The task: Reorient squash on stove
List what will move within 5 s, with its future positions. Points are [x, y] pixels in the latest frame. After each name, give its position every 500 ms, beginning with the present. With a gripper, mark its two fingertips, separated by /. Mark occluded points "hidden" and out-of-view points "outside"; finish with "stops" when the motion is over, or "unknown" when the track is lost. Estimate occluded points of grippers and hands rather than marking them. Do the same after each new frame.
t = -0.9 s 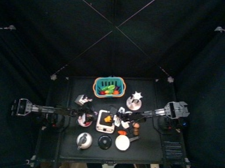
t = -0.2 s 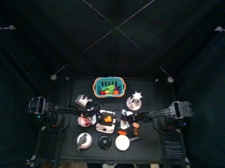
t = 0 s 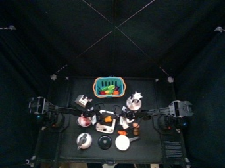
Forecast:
robot's left gripper: [104, 116]/[105, 122] [103, 118]/[104, 122] [101, 118]/[102, 122] [100, 118]/[100, 121] stops
robot's right gripper: [113, 119]/[114, 115] [112, 115]/[112, 114] [112, 121]/[113, 114] [109, 120]/[109, 113] [109, 121]/[109, 114] [109, 121]/[109, 115] [109, 123]/[110, 117] [110, 122]/[111, 115] [109, 121]/[110, 114] [108, 122]/[109, 115] [108, 123]/[109, 116]

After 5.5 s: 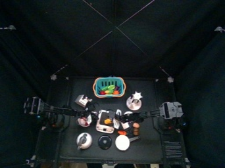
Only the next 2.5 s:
robot's right gripper: [108, 125]/[109, 117] [108, 125]/[109, 118] [106, 124]/[108, 116] [105, 122]/[107, 114] [104, 120]/[106, 113] [104, 120]/[105, 112]

